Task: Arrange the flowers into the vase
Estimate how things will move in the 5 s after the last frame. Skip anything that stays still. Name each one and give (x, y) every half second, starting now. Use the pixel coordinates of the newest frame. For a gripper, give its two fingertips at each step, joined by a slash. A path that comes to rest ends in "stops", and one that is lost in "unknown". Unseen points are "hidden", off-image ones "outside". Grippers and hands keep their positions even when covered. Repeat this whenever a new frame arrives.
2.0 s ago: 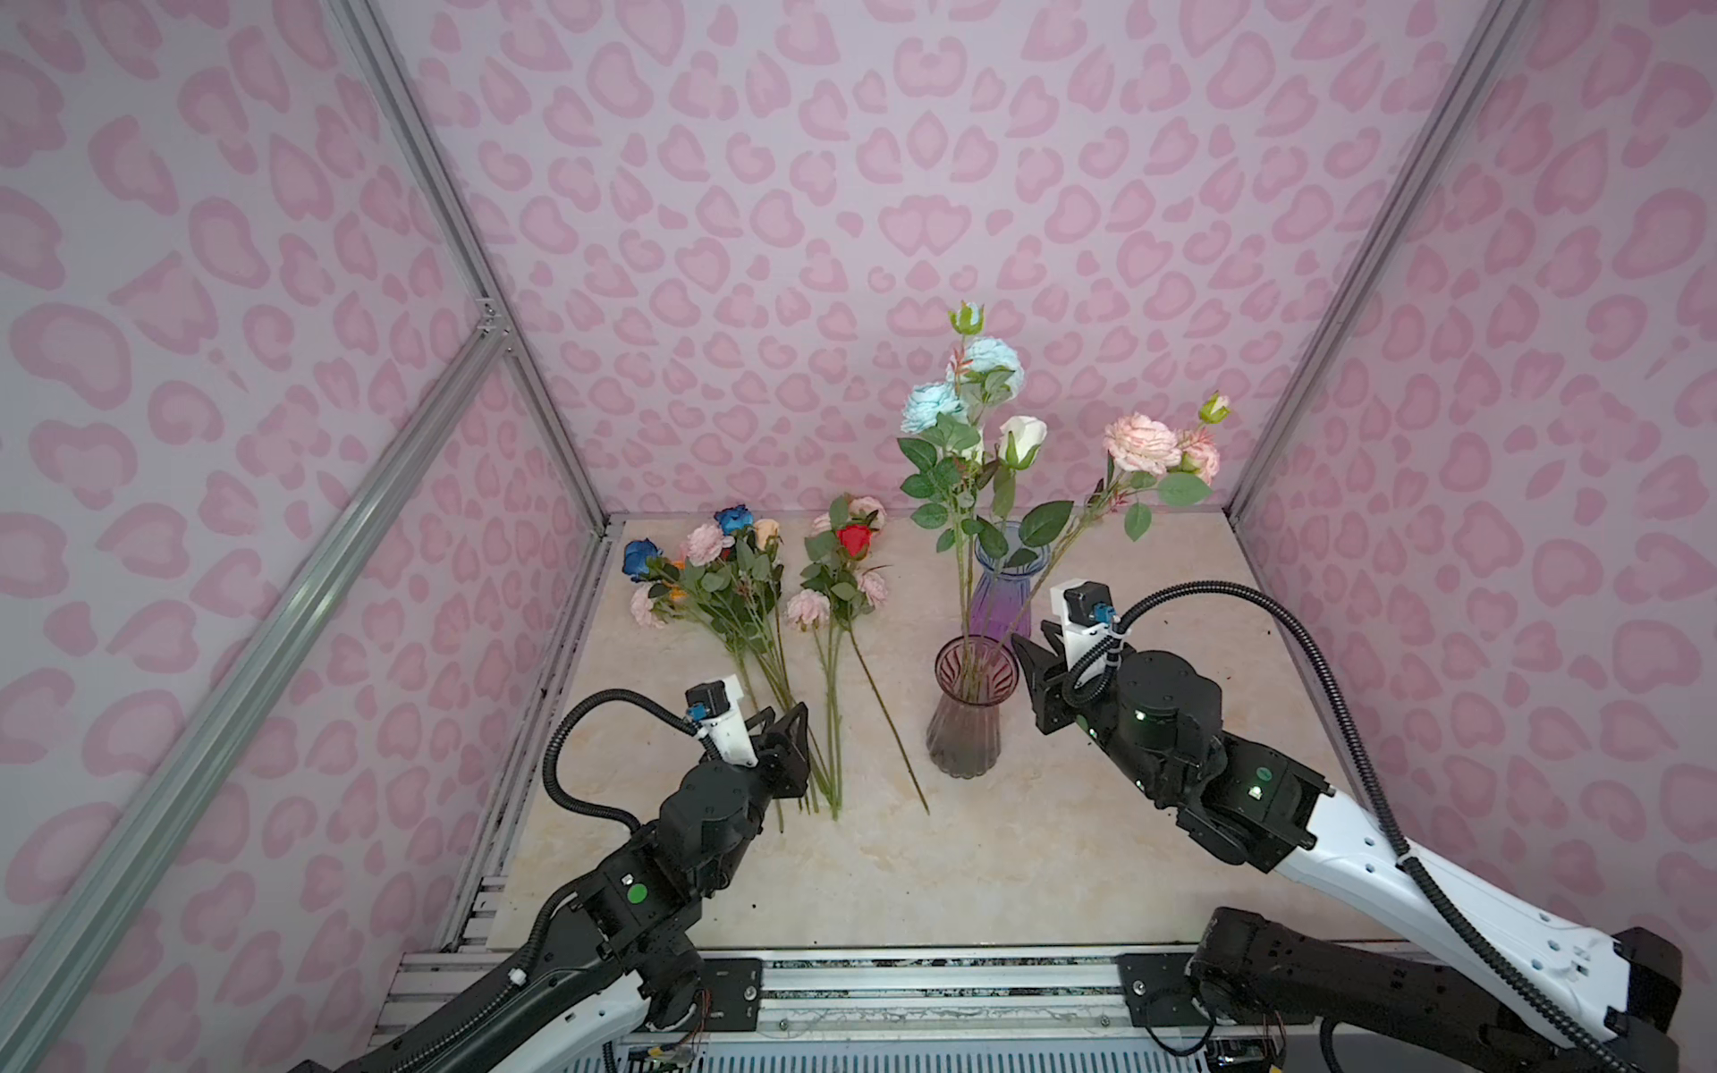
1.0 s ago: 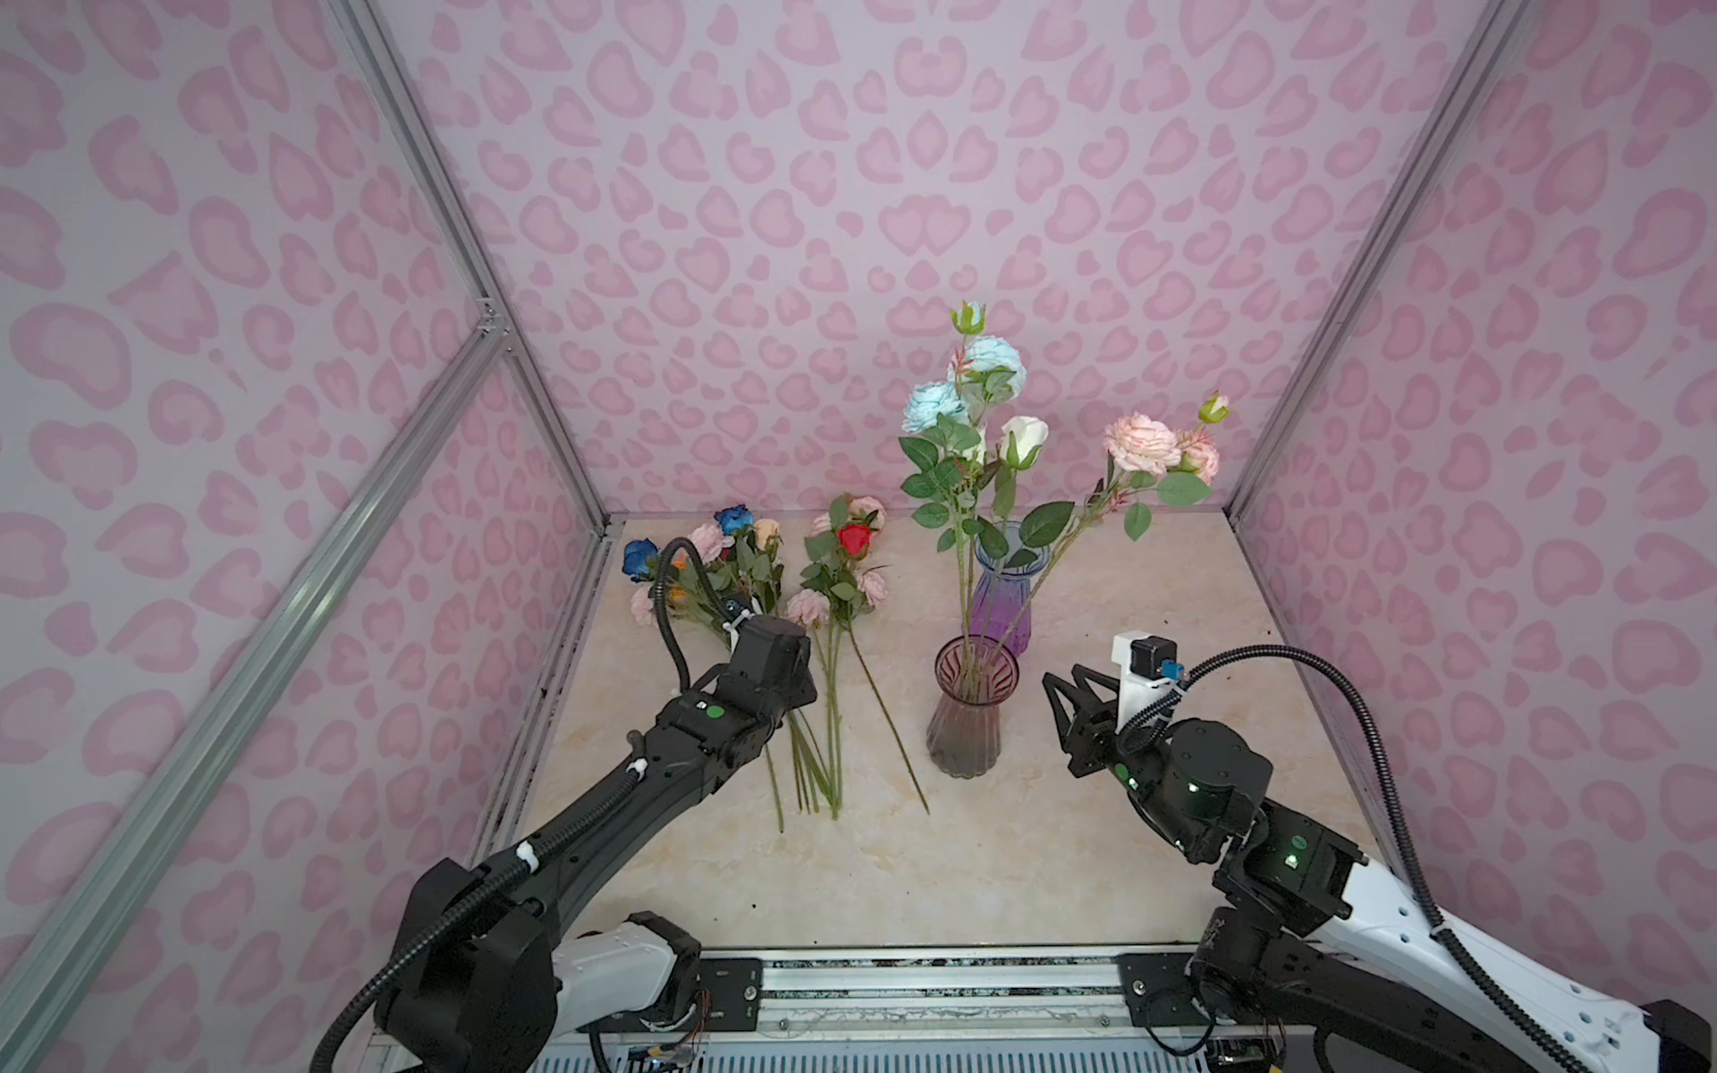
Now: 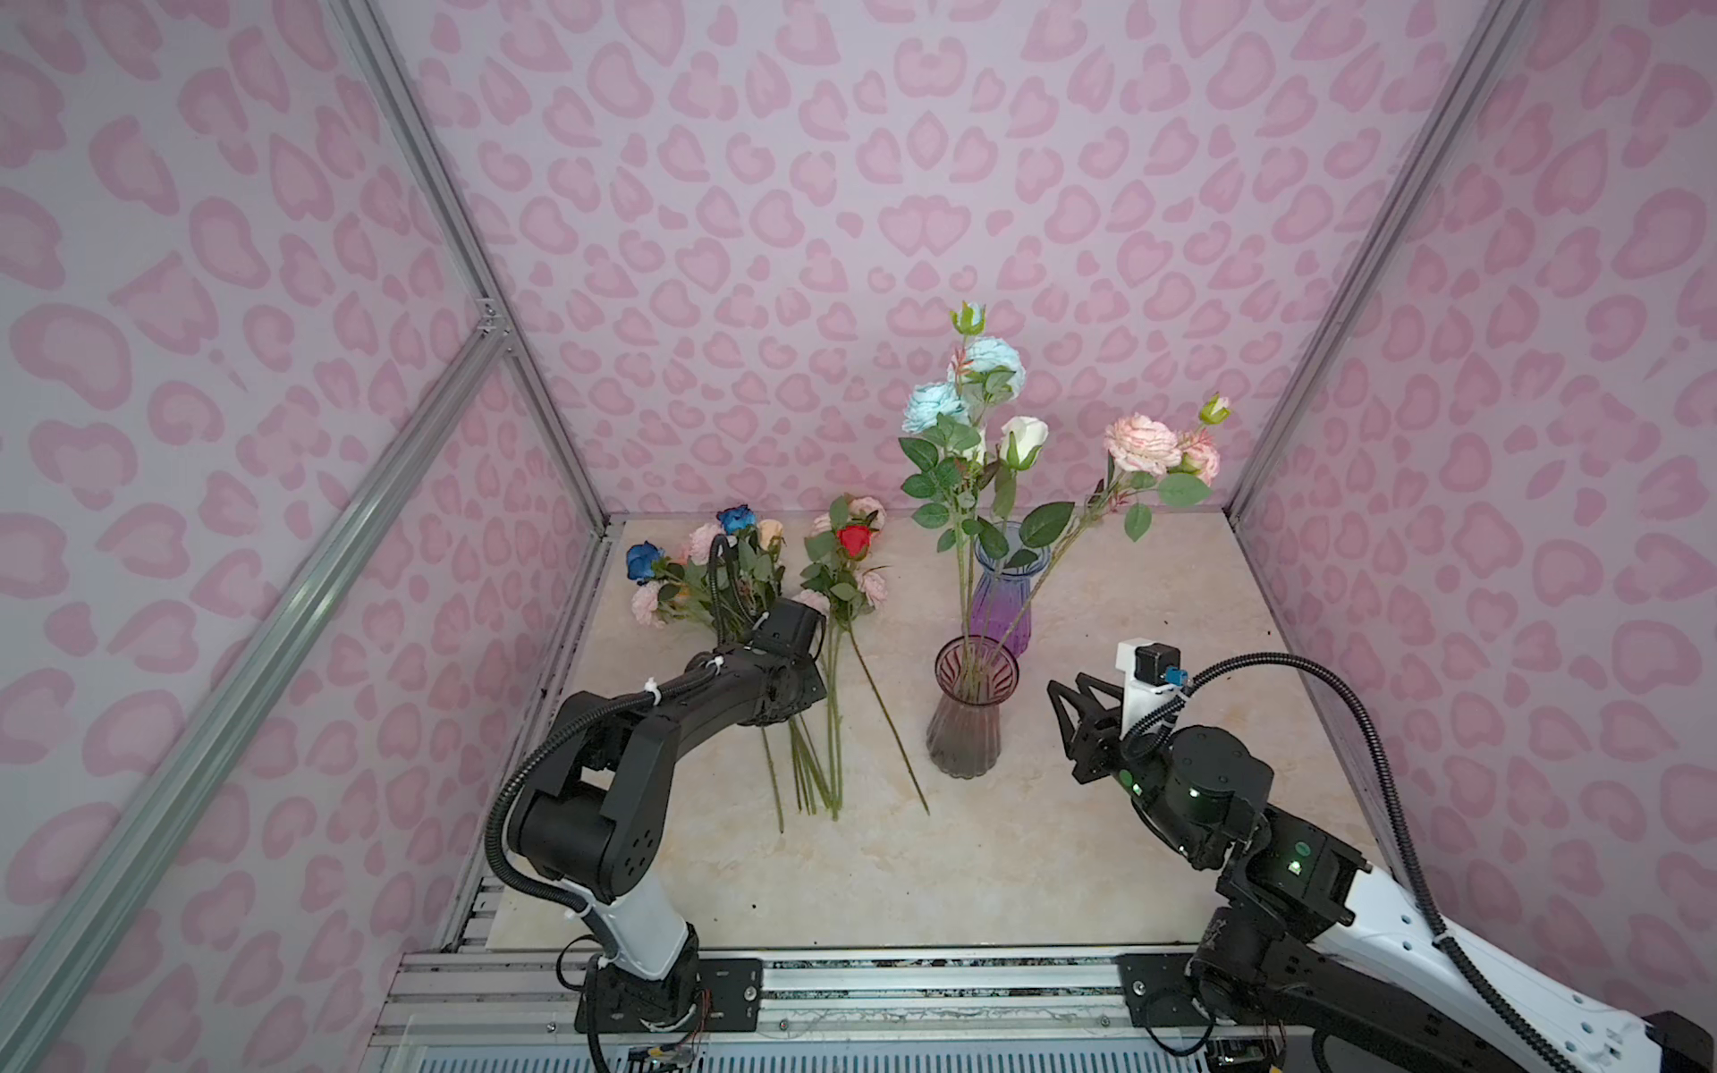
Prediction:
blue rose with dark leaves: (708, 641) (716, 628) (681, 510) (732, 465) (906, 492) (993, 506) (1004, 508) (1023, 500) (1088, 450) (1152, 429) (1071, 497)
robot's left gripper: (793, 695)/(797, 693) (791, 673)/(793, 672) (762, 632)/(765, 632) (840, 657)/(843, 659) (917, 696)/(920, 698) (927, 703)/(929, 705) (929, 701)/(931, 703) (903, 680)/(926, 695) (813, 686)/(842, 693) (789, 700)/(817, 704) (797, 703)/(825, 707)
robot's right gripper: (1050, 684)/(1075, 678) (1047, 684)/(1072, 678) (1041, 674)/(1065, 667) (1020, 646)/(1052, 635) (1000, 628)/(1031, 603) (986, 595)/(1005, 580) (982, 581)/(985, 579) (989, 576)/(990, 575) (1033, 535)/(1034, 534) (1091, 513)/(1092, 513) (1052, 582)/(1053, 581)

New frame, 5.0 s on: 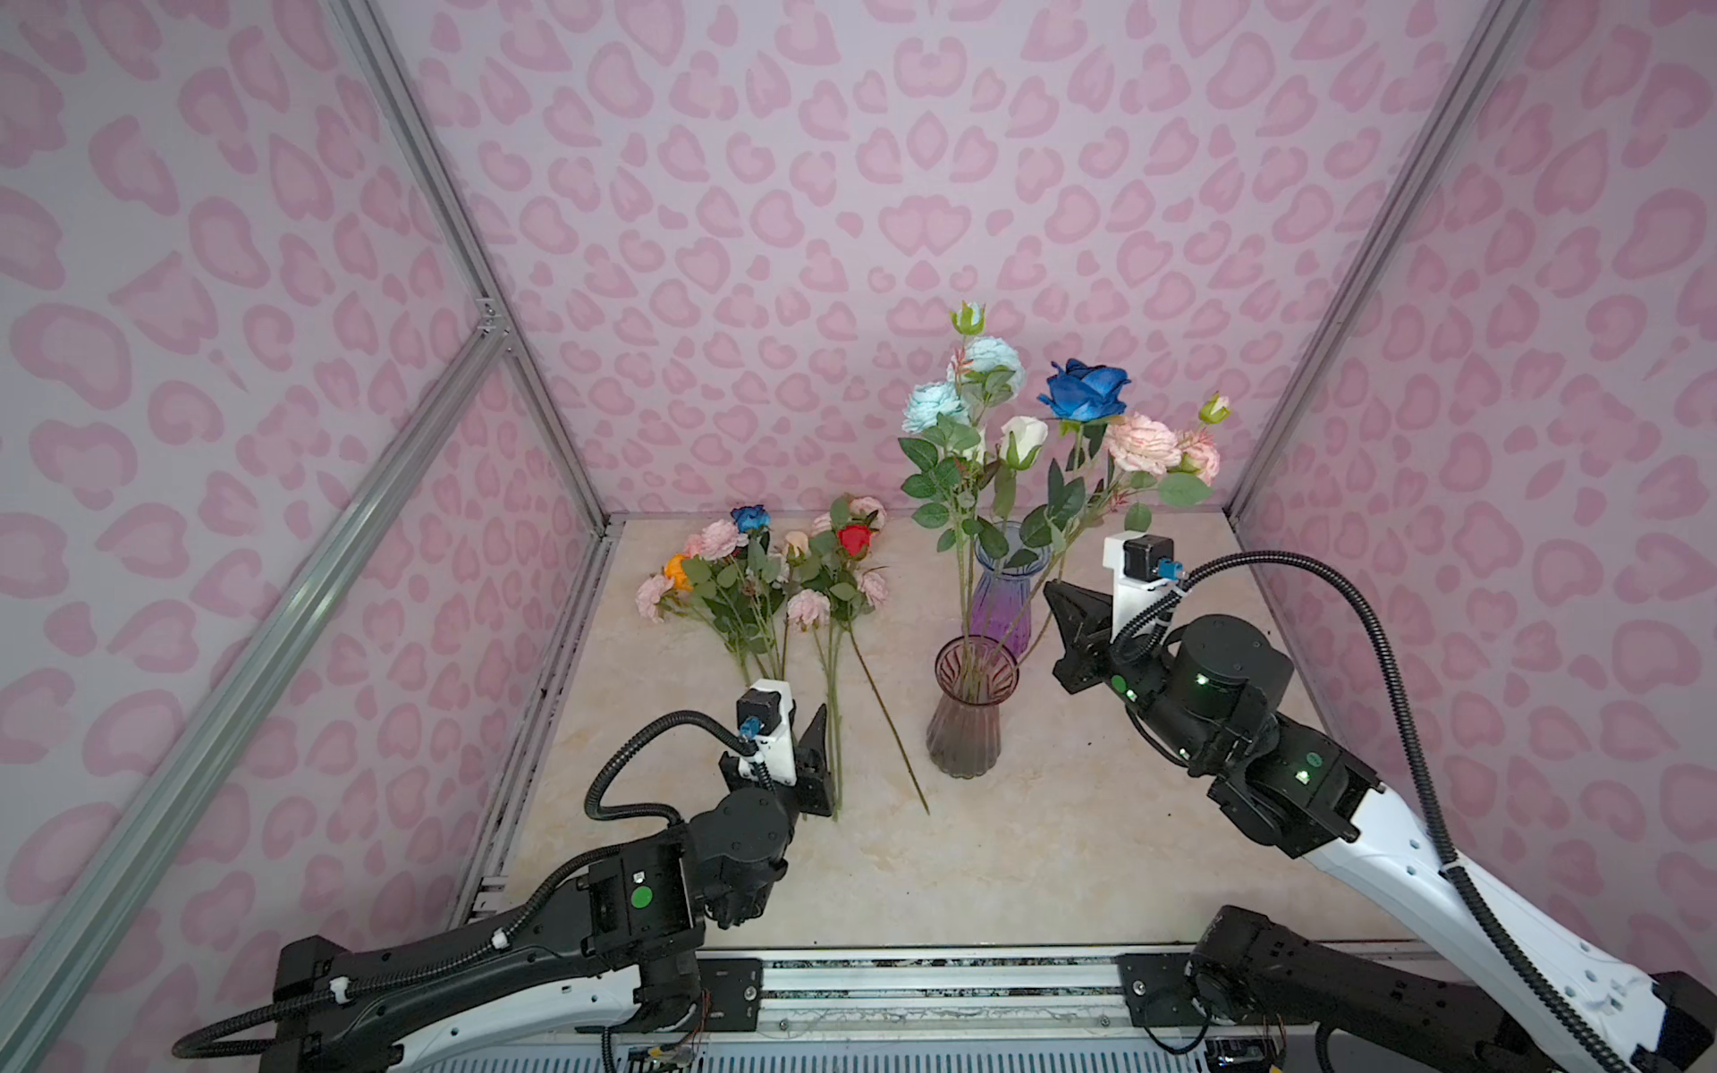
blue rose with dark leaves: (1065, 502) (1095, 558) (1140, 608) (1168, 644) (1172, 659) (1175, 673) (1170, 648) (1164, 622) (1165, 617) (1169, 627) (1172, 634)
single pink rose: (751, 638) (751, 638) (751, 638) (751, 638) (751, 638) (751, 638) (751, 638) (751, 638) (746, 613) (738, 570) (777, 537)
robot's left gripper: (797, 703)/(825, 707) (802, 703)/(830, 707) (808, 699)/(840, 703) (819, 695)/(853, 700) (806, 671)/(840, 672) (771, 668)/(795, 661) (780, 668)/(782, 668) (758, 677)/(767, 674) (761, 677)/(764, 676) (754, 635)/(757, 634) (772, 621)/(774, 621)
robot's right gripper: (1048, 586)/(1049, 585) (1022, 625)/(1041, 619) (1029, 631)/(1066, 620) (1039, 662)/(1086, 647) (1036, 706)/(1090, 681) (1061, 733)/(1090, 721) (1080, 742)/(1081, 742) (1077, 737)/(1077, 737) (1077, 735)/(1079, 735) (1076, 721)/(1081, 720) (1088, 707)/(1097, 703)

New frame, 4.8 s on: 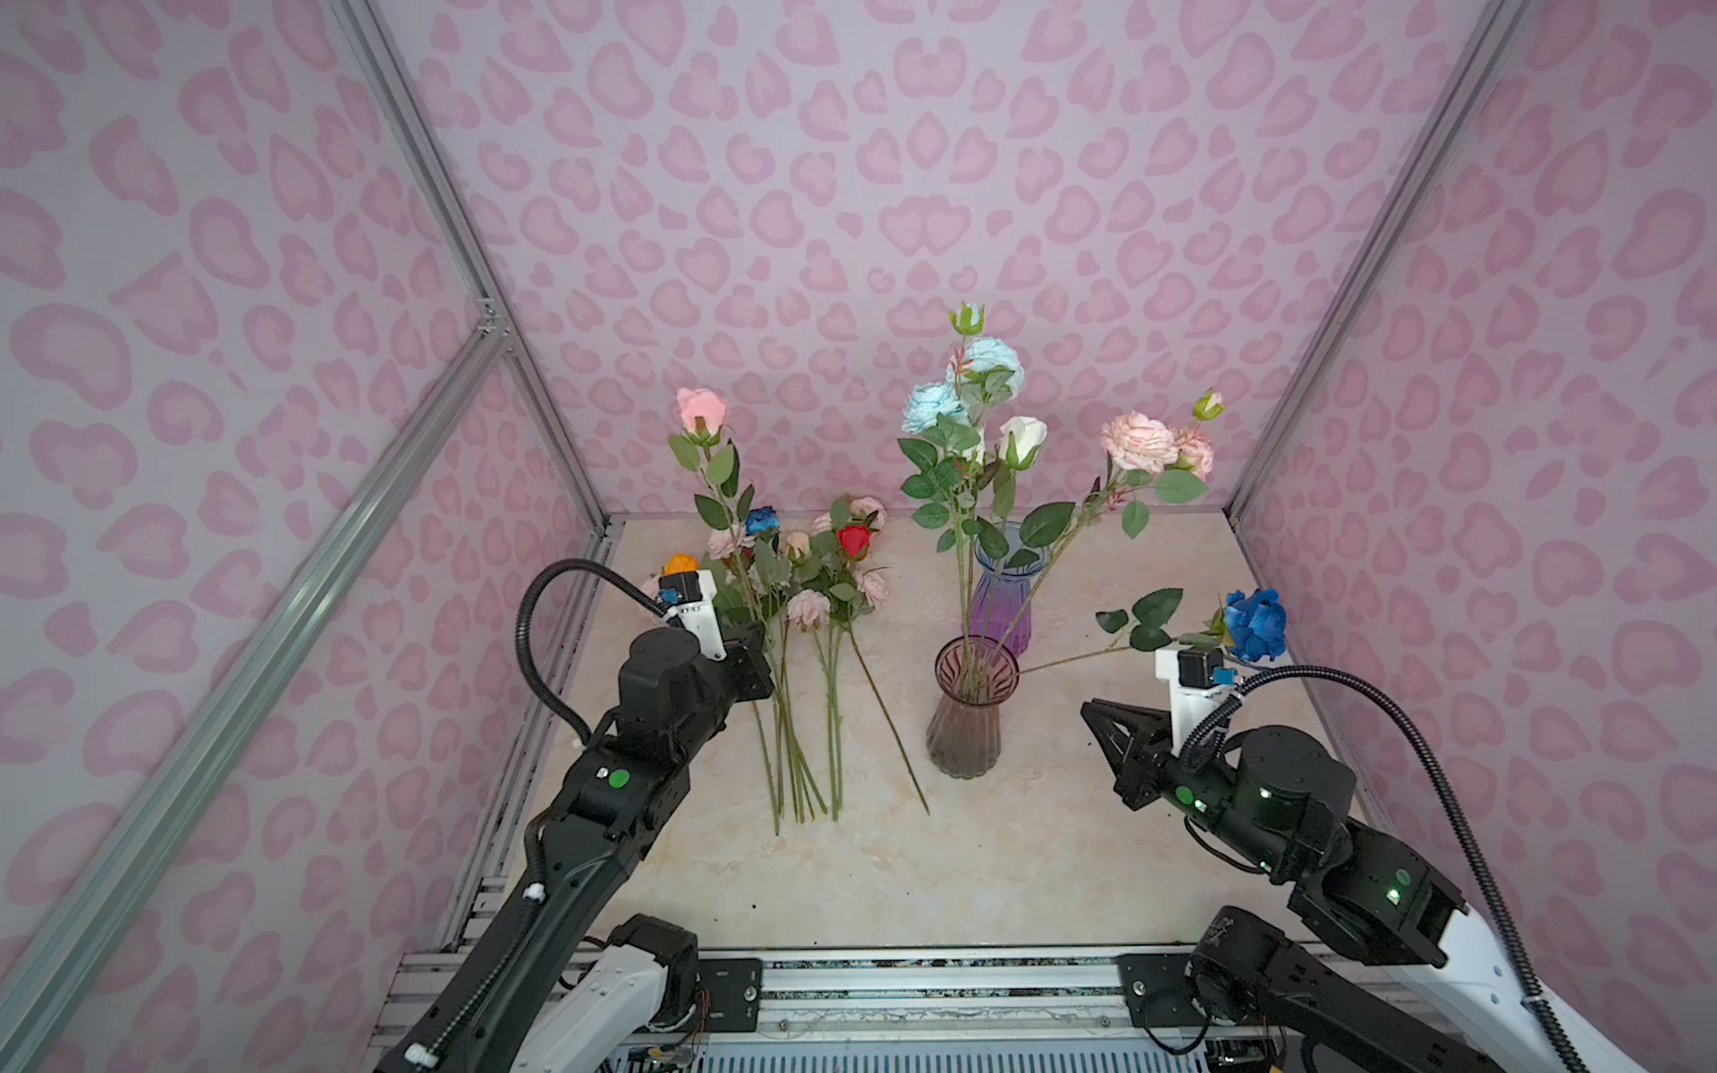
single pink rose: (732, 545) (843, 527) (936, 512) (950, 526) (945, 526) (962, 487) (1073, 384) (1018, 451) (995, 506) (1001, 518) (1003, 520)
robot's left gripper: (759, 625)/(762, 625) (830, 624)/(832, 625) (914, 651)/(916, 654) (921, 658)/(924, 661) (918, 658)/(920, 661) (895, 642)/(916, 661) (781, 666)/(816, 679) (769, 674)/(804, 683) (774, 675)/(810, 683) (783, 676)/(818, 684) (760, 671)/(806, 670)
robot's right gripper: (1082, 706)/(1088, 704) (1082, 708)/(1096, 698) (1054, 689)/(1068, 673) (976, 647)/(998, 625) (911, 622)/(927, 608) (903, 603)/(904, 602) (1010, 508)/(1011, 507) (998, 537)/(999, 537) (986, 601)/(987, 601) (988, 616)/(1013, 604) (994, 617)/(1020, 603)

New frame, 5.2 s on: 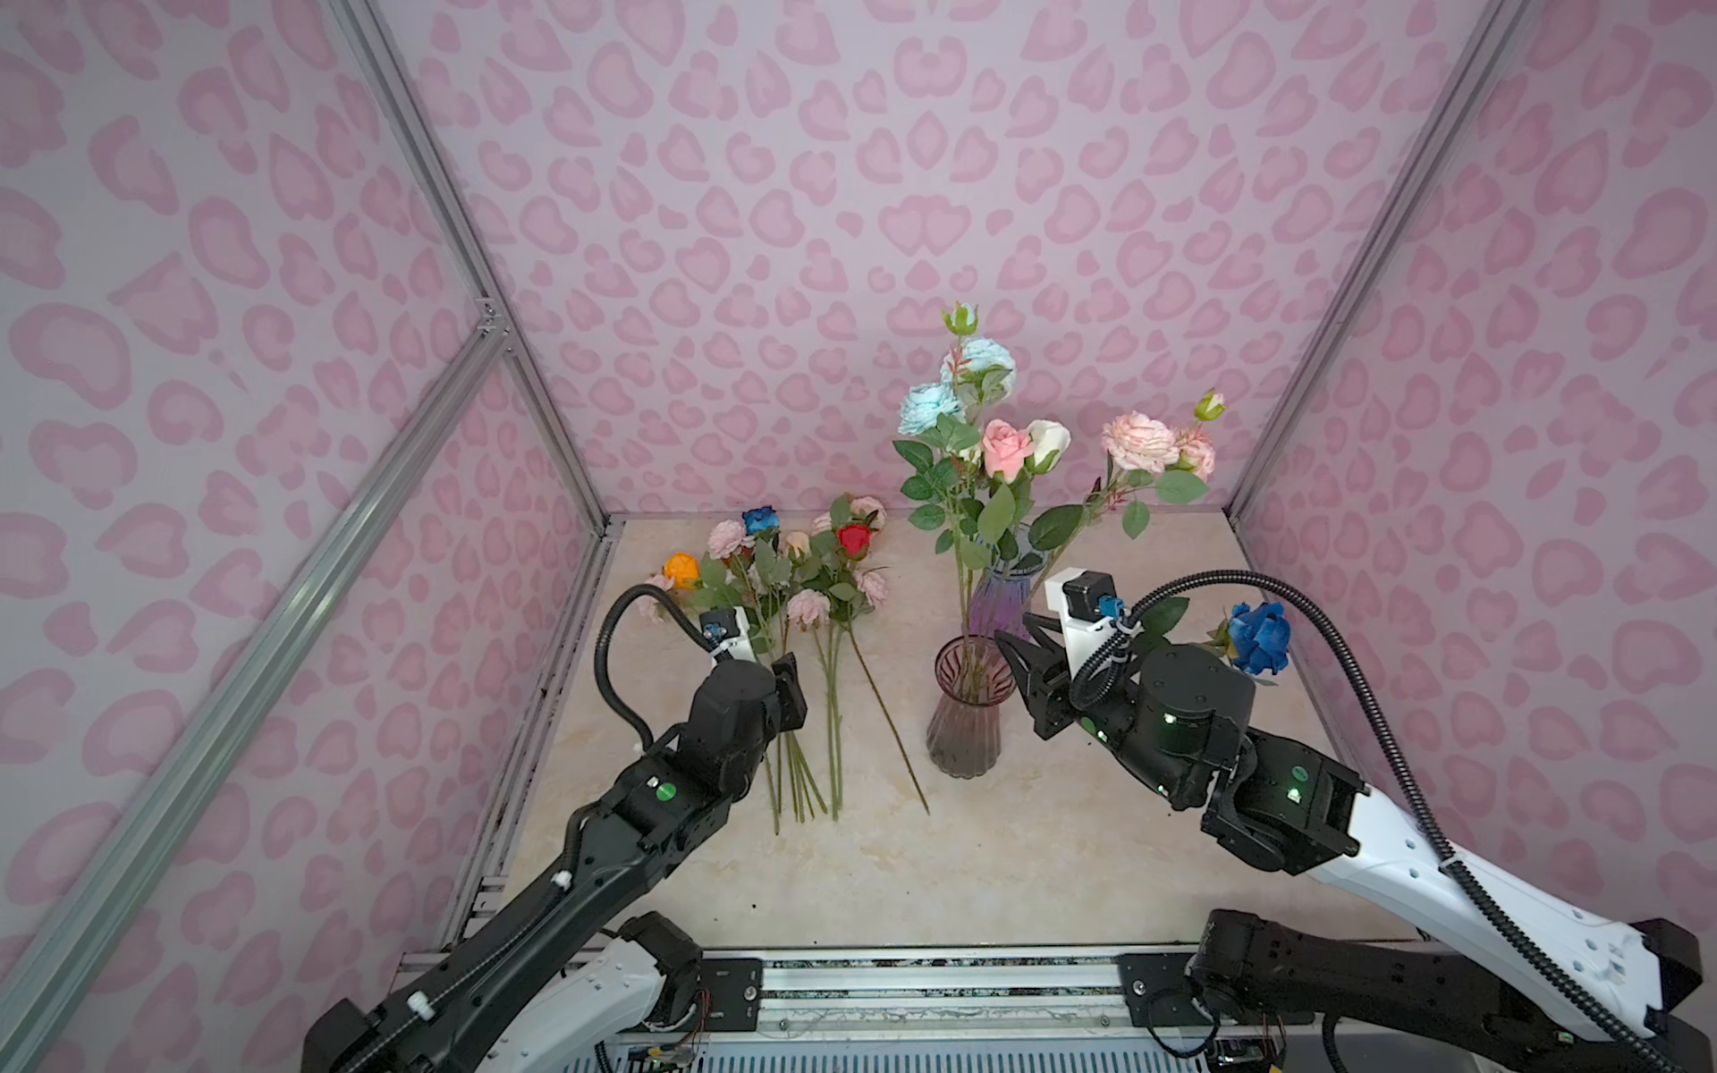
pink peony stem with two blooms and a bud: (765, 636) (765, 636) (765, 636) (765, 634) (766, 612) (758, 584) (780, 607) (785, 553) (831, 501) (864, 482) (851, 475)
blue rose with pale leaves: (778, 633) (778, 633) (778, 633) (778, 631) (781, 604) (785, 581) (899, 646) (918, 663) stops
robot's left gripper: (752, 665)/(793, 658) (775, 677)/(787, 673) (771, 661)/(778, 658) (775, 663)/(778, 662) (773, 632)/(775, 631) (759, 615)/(762, 614) (762, 653)/(764, 653) (779, 628)/(781, 628) (817, 605)/(819, 606) (861, 617)/(863, 619) (851, 619)/(853, 621)
robot's right gripper: (998, 633)/(1022, 619) (1008, 658)/(1031, 646) (1014, 675)/(1035, 664) (1013, 677)/(1034, 665) (1014, 674)/(1035, 663) (1015, 673)/(1036, 661) (1009, 668)/(1030, 656) (1008, 666)/(1029, 654) (944, 673)/(971, 648) (862, 688)/(885, 660) (845, 655)/(846, 653)

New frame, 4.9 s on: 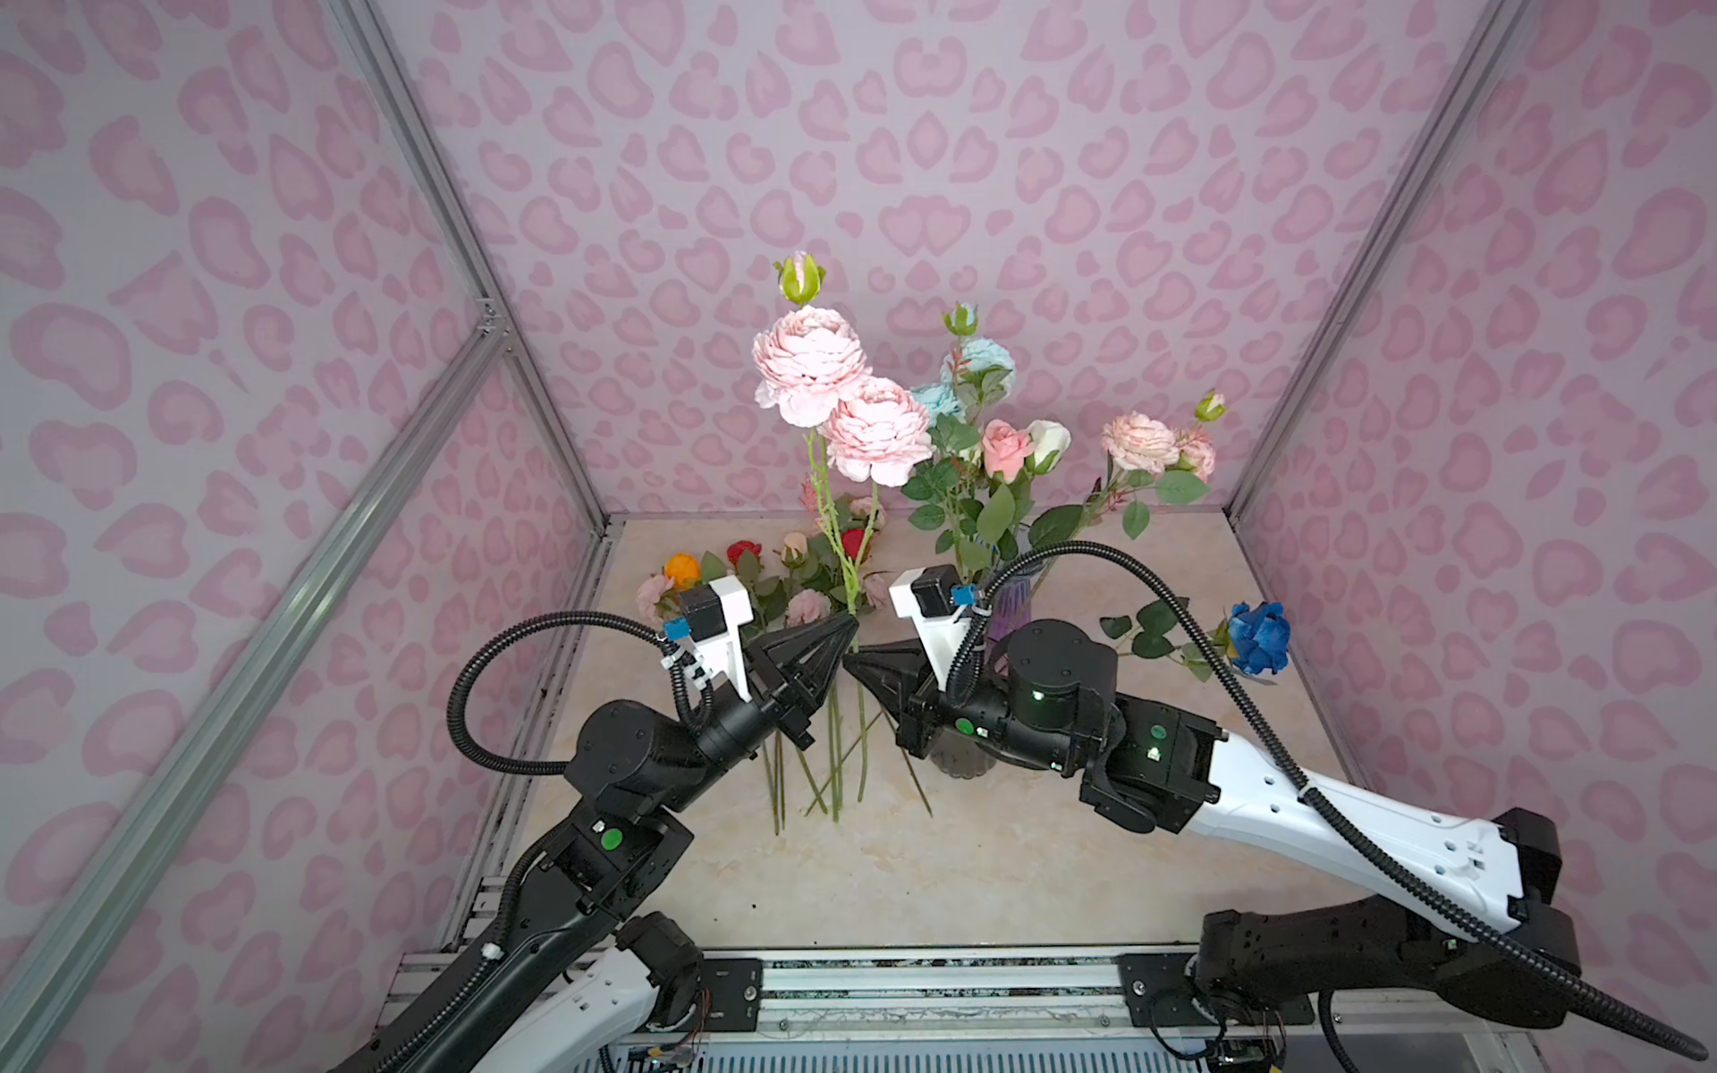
pink peony stem with two blooms and a bud: (848, 477) (872, 459) (978, 392) (991, 433) (991, 484) (993, 526) (991, 543) stops
blue rose with pale leaves: (918, 663) (918, 663) (918, 663) (918, 663) (918, 663) (918, 663) (918, 663) (918, 663) (918, 663) (918, 663) (900, 628)
robot's left gripper: (853, 620)/(855, 622) (806, 619)/(834, 639) (753, 664)/(787, 674) (750, 671)/(785, 678) (758, 672)/(792, 678) (760, 675)/(795, 680) (765, 675)/(799, 679) (785, 685)/(821, 684) (846, 715)/(868, 719) (862, 730)/(870, 733) (865, 720)/(867, 721)
robot's right gripper: (847, 656)/(850, 653) (865, 638)/(867, 637) (973, 561)/(975, 560) (988, 577)/(989, 576) (981, 621)/(982, 620) (983, 632)/(996, 628) (992, 628)/(1009, 623) (984, 637)/(1002, 630) (1005, 646)/(1024, 638) stops

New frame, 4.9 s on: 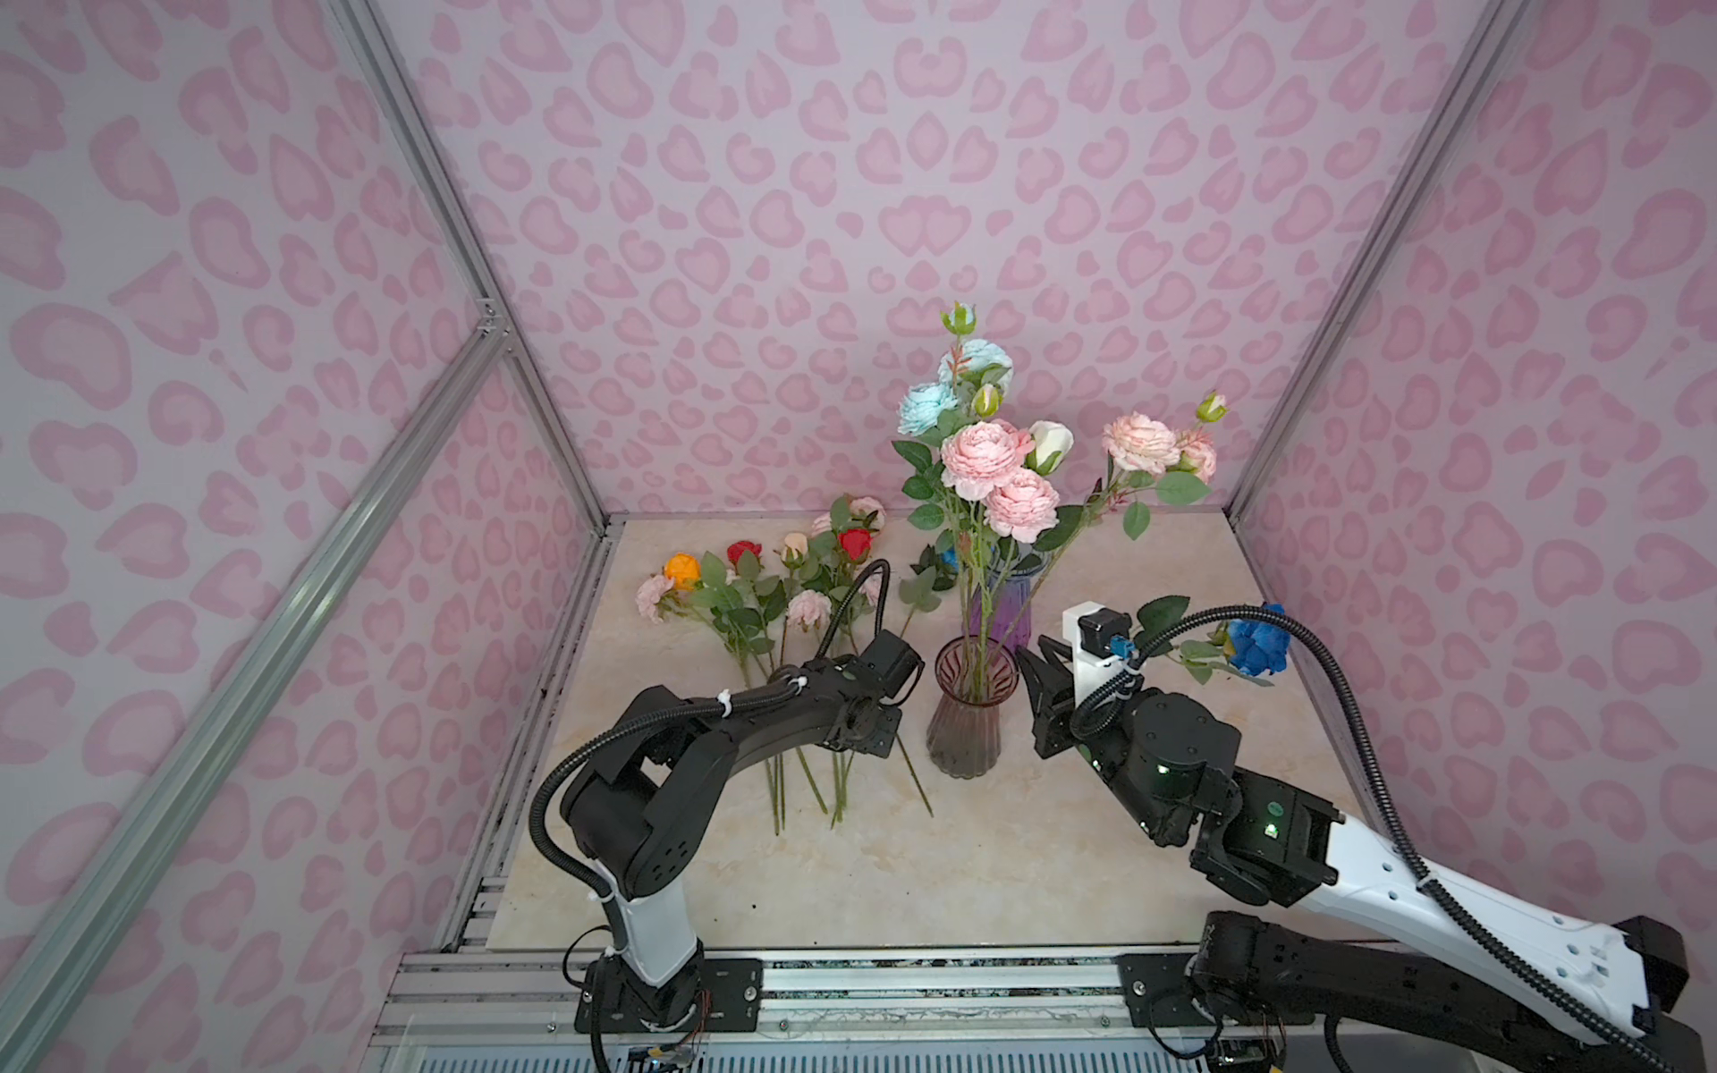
blue rose with pale leaves: (904, 641) (883, 574) (767, 536) (769, 487) (781, 452) (832, 467) (850, 467) (883, 444) (949, 412) (986, 423) (984, 495)
robot's left gripper: (863, 729)/(865, 730) (852, 689)/(854, 690) (775, 679)/(777, 679) (752, 668)/(754, 668) (818, 672)/(820, 673) (845, 684)/(846, 686) (853, 684)/(855, 685) (825, 668)/(853, 686) (746, 681)/(783, 687) stops
robot's right gripper: (1017, 649)/(1037, 641) (1024, 646)/(1044, 639) (1013, 642)/(1037, 632) (991, 640)/(1023, 624) (895, 610)/(924, 582) (844, 583)/(863, 568) (843, 552)/(846, 550) (849, 545)/(849, 545) (966, 503)/(968, 503) (1001, 494)/(1002, 494) (990, 561)/(991, 561)

